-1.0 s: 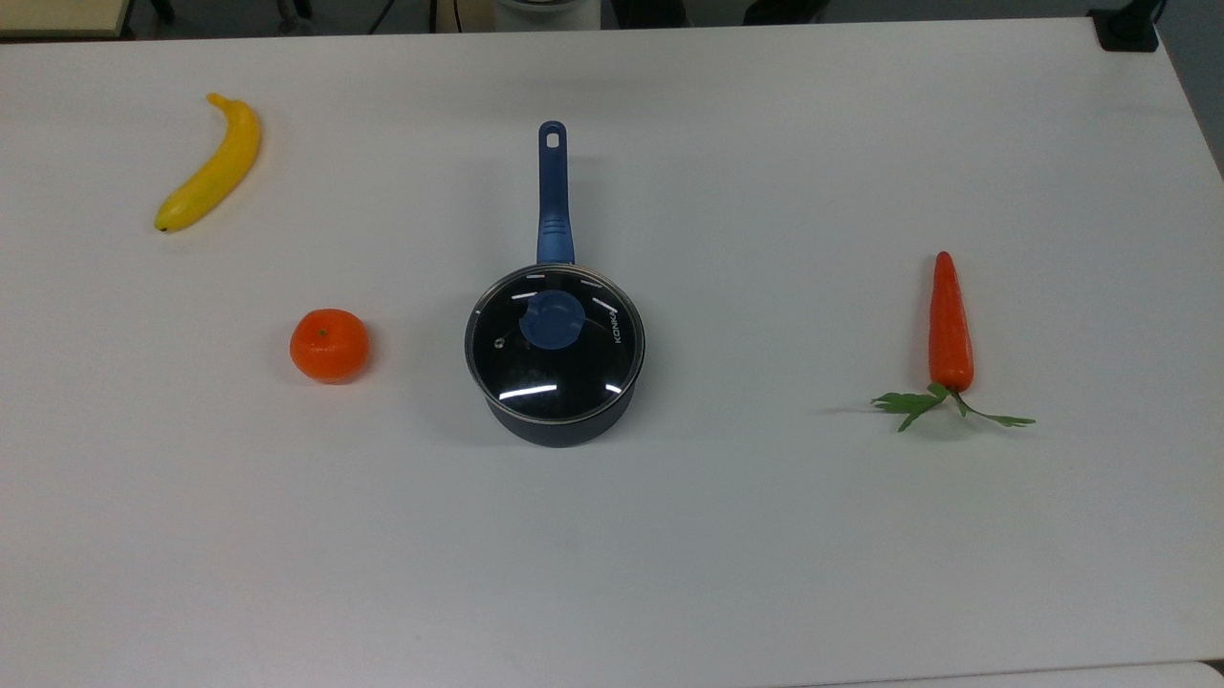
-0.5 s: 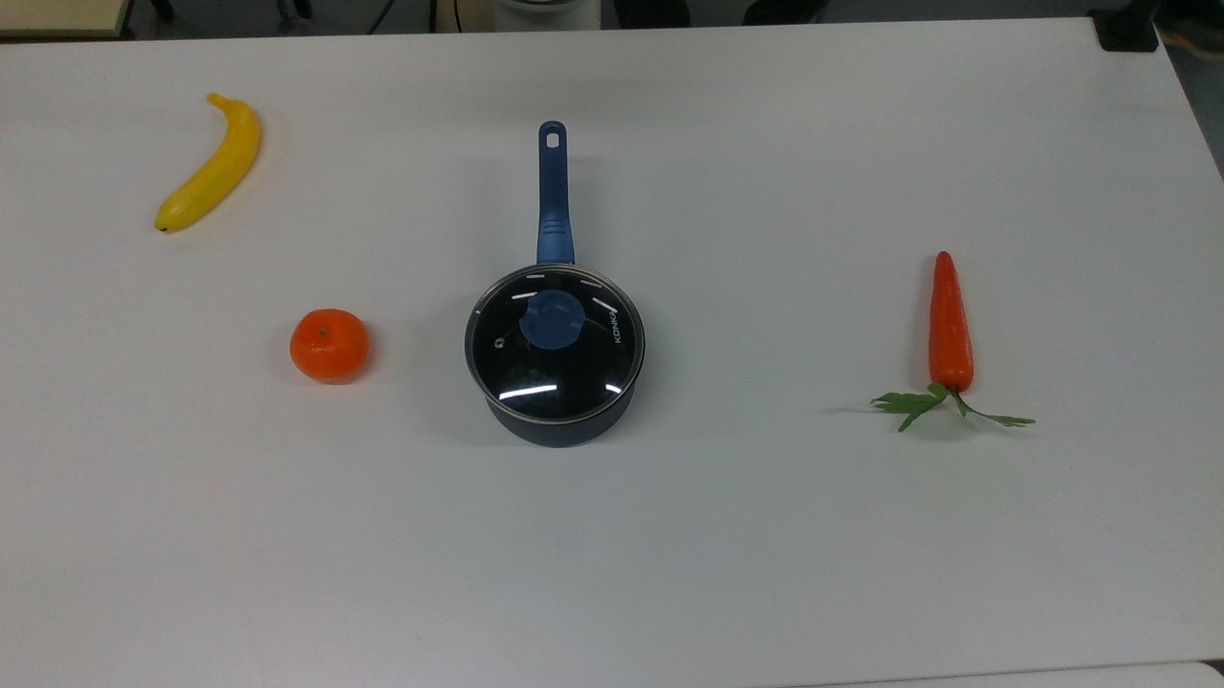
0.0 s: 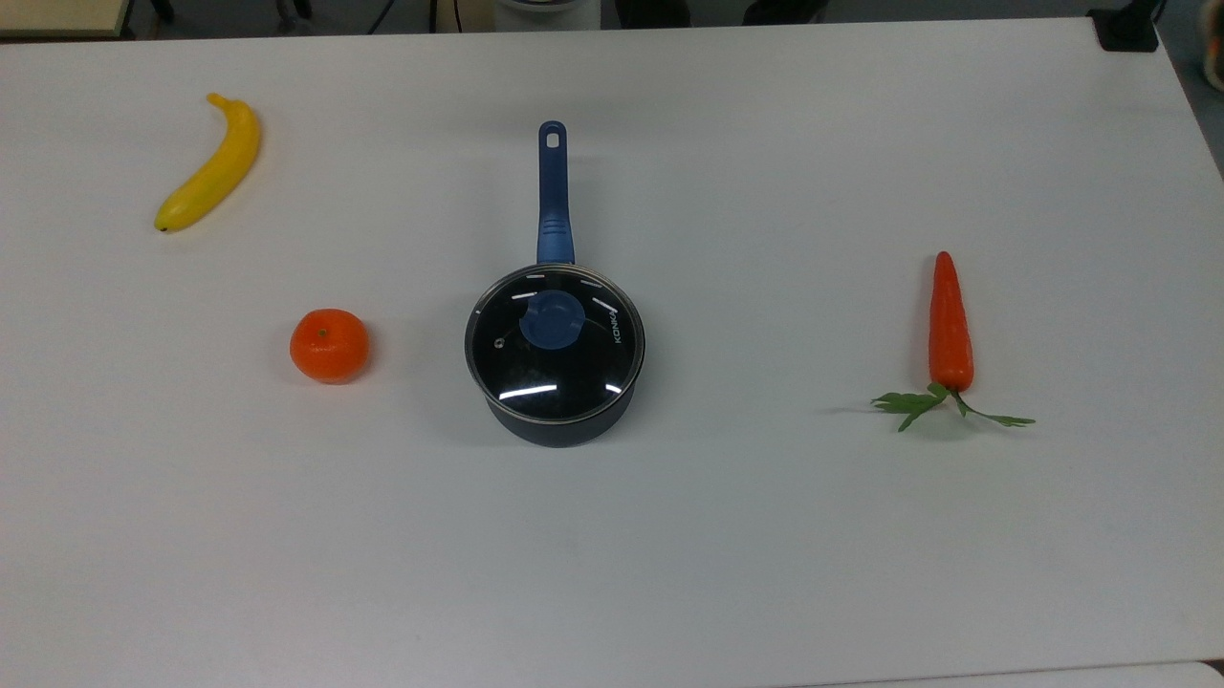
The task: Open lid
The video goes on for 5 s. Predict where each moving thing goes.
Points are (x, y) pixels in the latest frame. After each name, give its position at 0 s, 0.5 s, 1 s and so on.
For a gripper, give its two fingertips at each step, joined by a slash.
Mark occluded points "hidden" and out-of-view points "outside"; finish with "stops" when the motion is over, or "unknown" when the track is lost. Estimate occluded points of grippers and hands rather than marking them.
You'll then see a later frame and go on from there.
glass lid with blue knob: (555, 342) (555, 342) (555, 342) (555, 342) (555, 342) (555, 342) (555, 342) (555, 342) (556, 342) (554, 335) (472, 271)
gripper: outside (324, 24)/(427, 30) (326, 128)/(425, 136) (419, 233)/(517, 237) (487, 298)/(582, 302) (502, 321)/(583, 325) (510, 323)/(588, 326) (520, 325)/(588, 328) (526, 325)/(589, 329) (523, 316)/(587, 319) (444, 254)/(509, 261)

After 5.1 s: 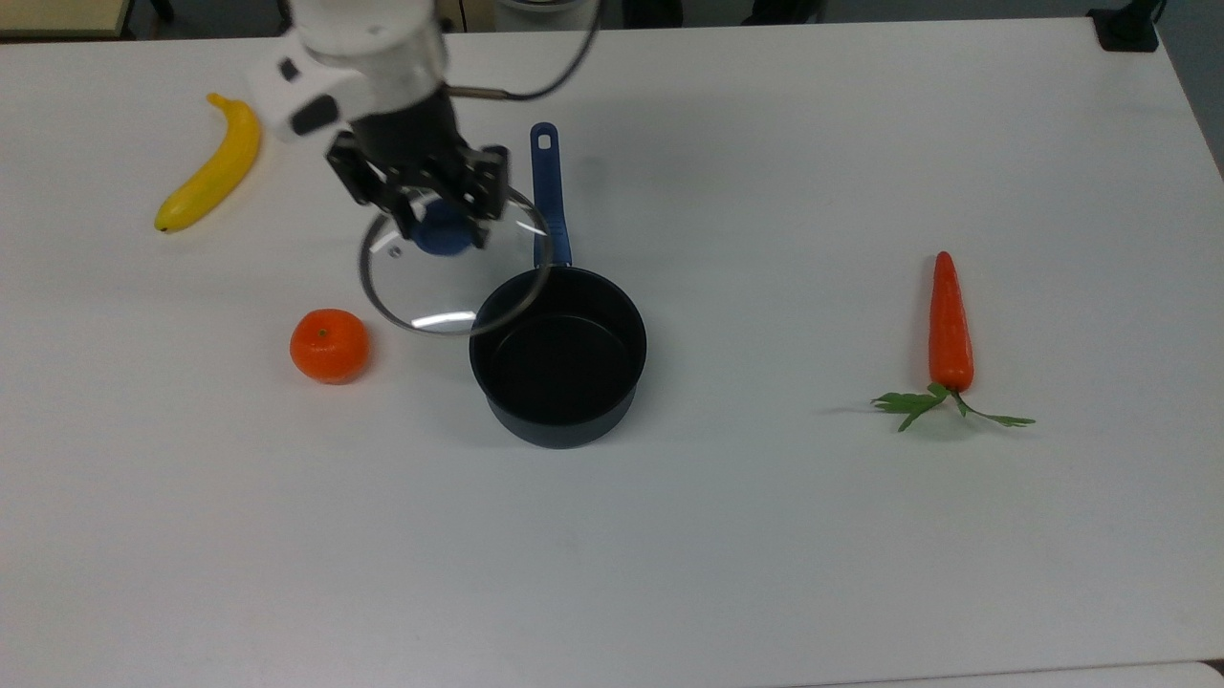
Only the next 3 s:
glass lid with blue knob: (455, 258) (357, 184) (346, 202) (331, 223) stops
gripper: (414, 232)/(478, 240) (319, 166)/(374, 171) (316, 183)/(369, 189) (297, 208)/(345, 217) (281, 202)/(350, 214) (330, 108)/(420, 117) (441, 14)/(541, 15)

